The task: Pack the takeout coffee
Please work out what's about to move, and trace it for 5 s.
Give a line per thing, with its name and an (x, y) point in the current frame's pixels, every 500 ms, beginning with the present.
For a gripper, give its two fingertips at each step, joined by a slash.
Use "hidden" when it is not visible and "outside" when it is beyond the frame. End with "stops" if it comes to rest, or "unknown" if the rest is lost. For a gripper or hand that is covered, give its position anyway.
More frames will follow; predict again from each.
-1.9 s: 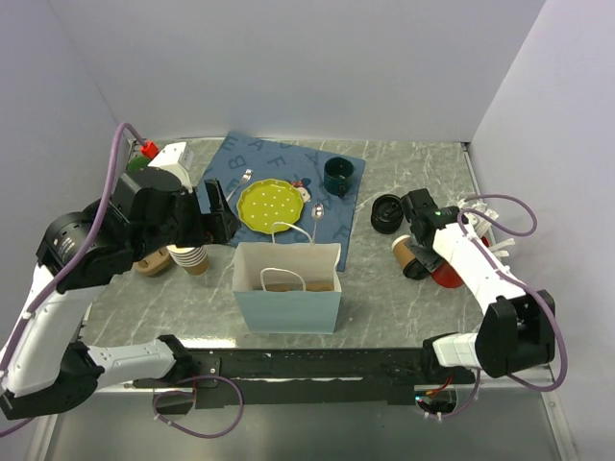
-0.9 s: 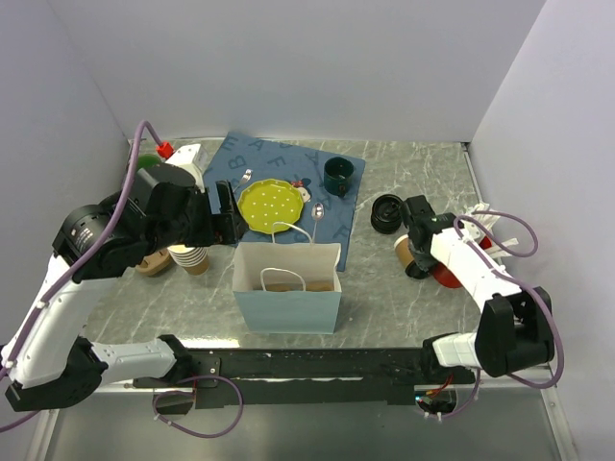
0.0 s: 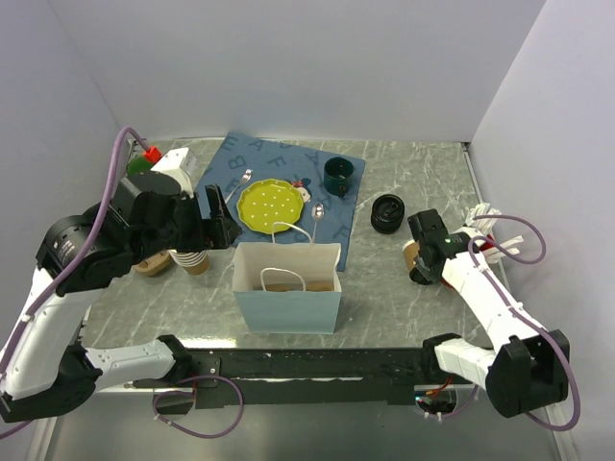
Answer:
brown paper coffee cup with black lid: (418, 261) (420, 262) (421, 262) (422, 262) (421, 264) (420, 266) (419, 268) (416, 253) (393, 223) (354, 182) (349, 181)
robot's left gripper: (204, 231)/(240, 229) (195, 236)/(231, 234) (197, 237)/(233, 237) (188, 235)/(225, 234) (196, 230)/(232, 230) (204, 226)/(239, 229) (197, 223)/(232, 226) (200, 221)/(235, 224) (224, 196)/(259, 200) (298, 168)/(328, 172) (318, 166)/(346, 165)
robot's right gripper: (431, 272)/(431, 272) (415, 258)/(438, 263) (404, 253)/(432, 247) (400, 248)/(426, 241) (402, 252)/(426, 247) (400, 253)/(424, 249) (398, 257)/(421, 253) (398, 253)/(420, 252) (383, 199)/(404, 204) (347, 154)/(356, 162) (328, 153)/(332, 161)

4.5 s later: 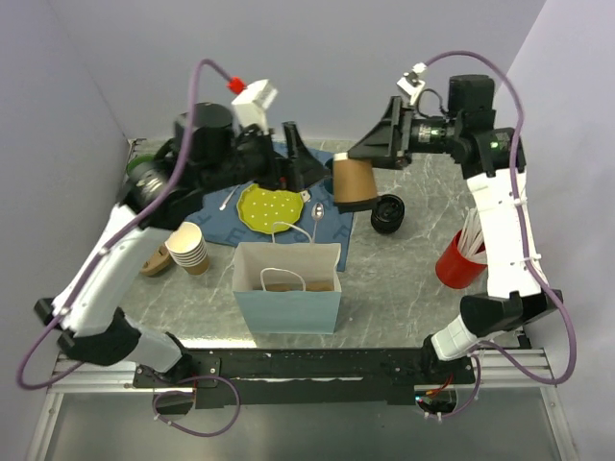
brown paper coffee cup with black lid: (354, 182) (349, 181) (344, 179) (344, 169) (344, 155) (323, 124) (304, 98) (305, 103) (304, 113) stops
robot's left gripper: (298, 168)/(329, 172) (318, 166)/(346, 165) (325, 169)/(348, 161) (332, 157)/(347, 145) (330, 145)/(342, 132) (302, 112)/(309, 94) (290, 95)/(284, 71) (292, 109)/(283, 84) (292, 116)/(282, 90) stops
robot's right gripper: (347, 154)/(356, 162) (328, 153)/(332, 161) (333, 141)/(333, 150) (341, 135)/(342, 144) (351, 120)/(352, 133) (363, 148)/(381, 142) (343, 171)/(369, 136) (318, 149)/(353, 109) (310, 154)/(344, 111) (306, 151)/(339, 111) (305, 148)/(338, 109)

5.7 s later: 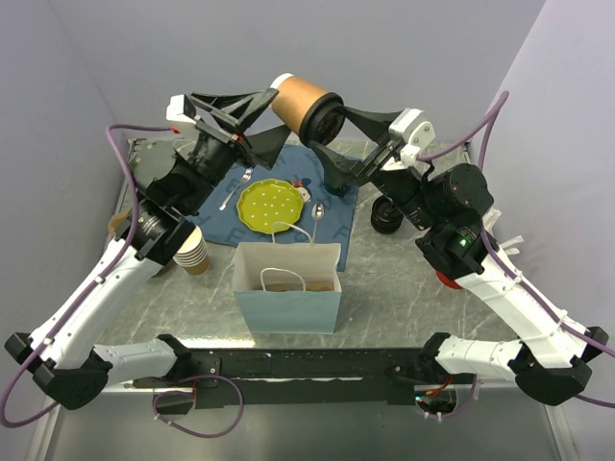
brown paper coffee cup with black lid: (307, 109) (340, 156) (340, 211) (321, 246) (312, 246) (315, 256) (315, 259) (312, 257) hidden hidden hidden
light blue paper bag: (287, 286) (287, 286) (287, 286) (287, 286) (287, 286) (287, 286) (290, 283) (296, 277) (296, 281) (294, 292) (292, 302)
robot's left gripper: (288, 123)/(274, 90) (251, 160)/(263, 136) (227, 240)/(252, 228) (230, 254)/(250, 249) (238, 251)/(252, 249) (236, 244)/(250, 242) (234, 251)/(245, 250) (248, 233)/(248, 233) (251, 250)/(251, 250) (236, 263)/(250, 267) (217, 287)/(237, 295)
robot's right gripper: (311, 136)/(341, 107) (357, 154)/(388, 136) (362, 235)/(379, 205) (321, 262)/(333, 230) (320, 257)/(331, 224) (321, 267)/(330, 234) (321, 272)/(329, 239) (315, 274)/(322, 240) (318, 286)/(323, 253) (310, 316)/(312, 282) (310, 334)/(314, 301)

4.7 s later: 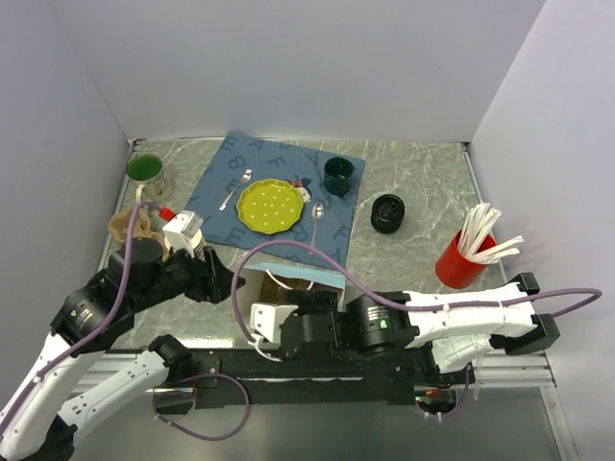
robot's left gripper: (225, 273)/(244, 279) (221, 297)/(236, 306) (234, 305)/(234, 305) (235, 311)/(235, 311) (232, 311)/(232, 311) (231, 310)/(231, 310) (228, 300)/(240, 309) (239, 283)/(248, 287) (246, 289)/(246, 289) (240, 284)/(247, 291) (245, 292)/(245, 292)
robot's right gripper: (306, 330)/(309, 297) (310, 334)/(315, 302) (303, 328)/(307, 295) (304, 315)/(305, 283) (314, 312)/(313, 283) (317, 308)/(318, 280) (311, 305)/(313, 276) (311, 306)/(315, 277) (316, 305)/(319, 275) (318, 313)/(319, 283) (319, 319)/(321, 289)

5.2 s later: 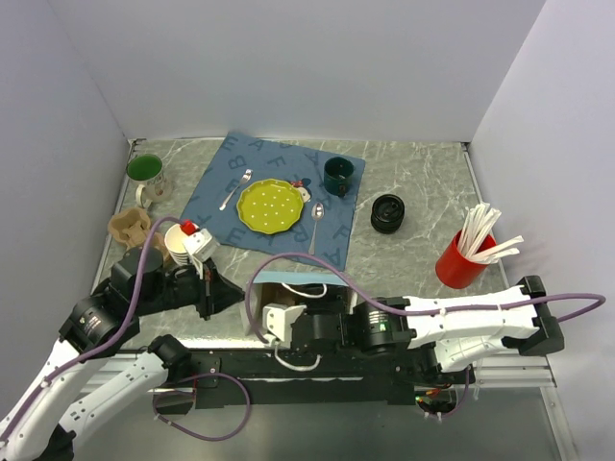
light blue paper bag: (300, 308) (302, 307) (310, 304) (311, 306) (310, 308) (310, 305) (310, 300) (309, 297) (313, 296) (314, 299) (314, 301)
robot's left gripper: (247, 293)/(247, 293) (249, 291)/(249, 291) (257, 292)/(257, 292) (259, 294)/(259, 294) (260, 293)/(260, 293) (260, 294)/(260, 294) (261, 294)/(261, 294) (261, 295)/(261, 295) (263, 291)/(263, 291) (264, 292)/(264, 292) (267, 300)/(267, 300)
robot's right gripper: (316, 318)/(317, 288) (326, 321)/(324, 291) (329, 320)/(324, 292) (329, 321)/(324, 292) (333, 332)/(324, 303) (335, 320)/(328, 292) (325, 312)/(322, 282) (311, 302)/(310, 273) (331, 300)/(329, 271) stops

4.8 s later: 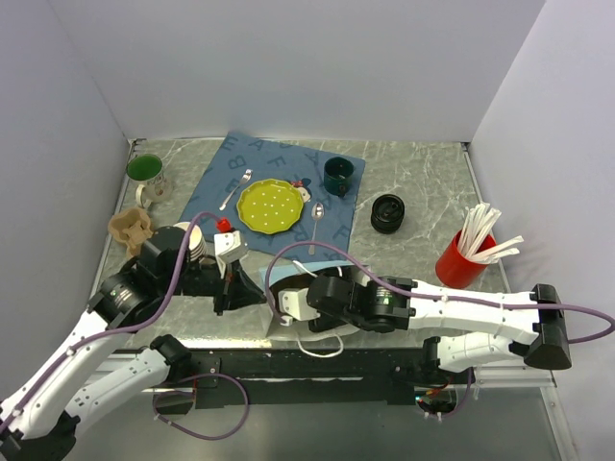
light blue paper bag: (314, 301) (313, 302) (310, 302) (308, 302) (307, 303) (318, 302) (332, 301) (338, 301) (341, 302) (343, 302) (347, 302)
brown cardboard cup carrier: (311, 289) (310, 288) (307, 287) (305, 289) (305, 289) hidden hidden hidden (334, 290) (336, 290) (339, 291)
robot's left gripper: (267, 298)/(267, 298) (265, 302)/(265, 302) (255, 280)/(264, 292) (250, 274)/(262, 278) (242, 285)/(255, 286) (258, 285)/(258, 285) (287, 291)/(287, 291) (291, 287)/(291, 287) (280, 280)/(290, 292) (287, 291)/(293, 295) (305, 308)/(305, 308)
robot's right gripper: (332, 302)/(330, 274) (328, 305)/(325, 278) (328, 307)/(325, 279) (326, 309)/(324, 281) (326, 310)/(325, 282) (329, 311)/(328, 283) (339, 308)/(338, 280) (345, 312)/(345, 282) (348, 317)/(346, 288) (346, 318)/(345, 289) (353, 316)/(351, 286)

